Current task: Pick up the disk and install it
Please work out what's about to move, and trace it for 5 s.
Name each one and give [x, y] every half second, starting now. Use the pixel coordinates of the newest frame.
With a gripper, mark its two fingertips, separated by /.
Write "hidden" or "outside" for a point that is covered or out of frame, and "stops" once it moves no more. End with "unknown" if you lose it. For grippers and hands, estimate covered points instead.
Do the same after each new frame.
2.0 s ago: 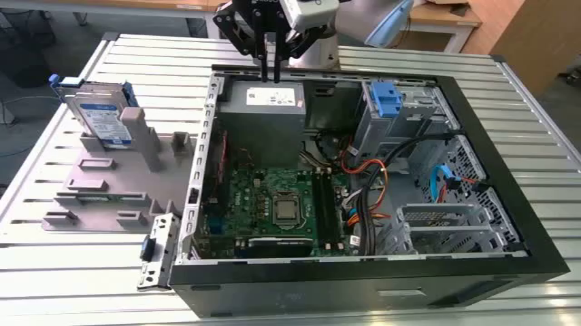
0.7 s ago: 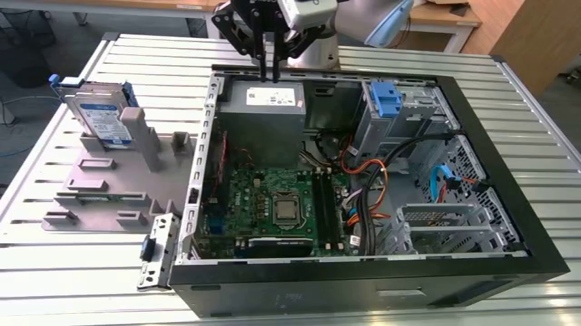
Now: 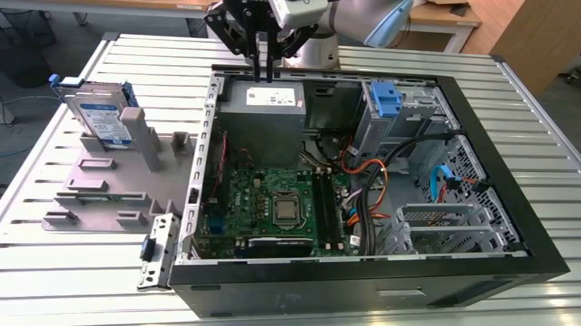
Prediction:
black robot gripper: [257, 81]/[270, 81] [250, 81]/[263, 81] [245, 80]/[257, 81] [241, 80]/[252, 81] [238, 80]/[247, 81] [235, 80]/[243, 81] [232, 79]/[239, 81] [230, 79]/[236, 81] [228, 79]/[232, 81] [218, 79]/[222, 81] [209, 78]/[212, 80]

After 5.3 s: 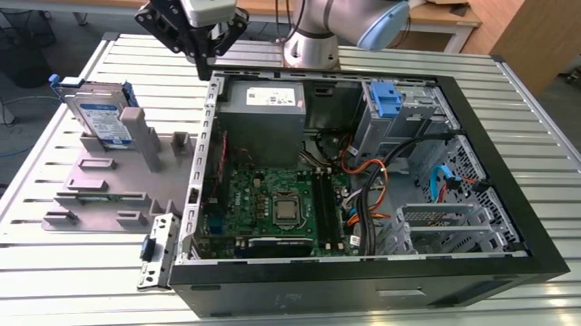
black robot gripper: [203, 78]/[206, 80] [199, 78]/[202, 80] [196, 78]/[197, 80] [194, 77]/[194, 80] [192, 77]/[191, 80] [188, 77]/[186, 80] [185, 77]/[184, 80] [184, 77]/[182, 80] [184, 77]/[182, 80] [182, 77]/[180, 80] [179, 77]/[177, 80]

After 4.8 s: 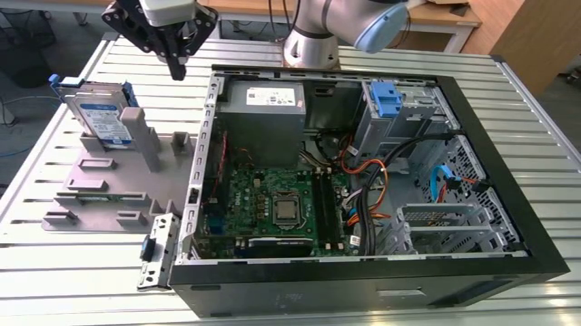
black robot gripper: [180, 77]/[178, 80] [178, 76]/[176, 80] [178, 76]/[175, 80] [177, 76]/[174, 80] [170, 76]/[167, 80] [163, 76]/[160, 80] [155, 76]/[153, 80] [148, 76]/[145, 81] [142, 76]/[139, 81] [136, 76]/[133, 81] [130, 76]/[127, 81]

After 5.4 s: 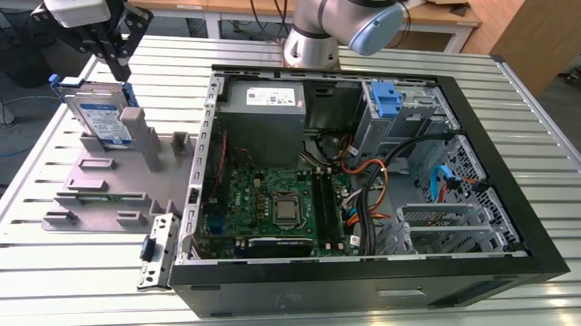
black robot gripper: [125, 76]/[122, 81] [123, 76]/[119, 81] [123, 76]/[119, 81] [120, 76]/[117, 81] [117, 75]/[113, 81] [113, 75]/[108, 81] [109, 75]/[105, 81] [108, 75]/[103, 81] stops

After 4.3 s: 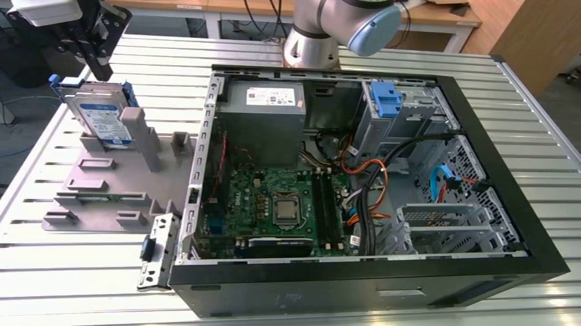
black robot gripper: [108, 75]/[103, 81] [106, 73]/[101, 79] [104, 72]/[99, 77] [102, 71]/[97, 77] [100, 73]/[96, 79] [99, 75]/[94, 80] [97, 77]/[92, 82] stops

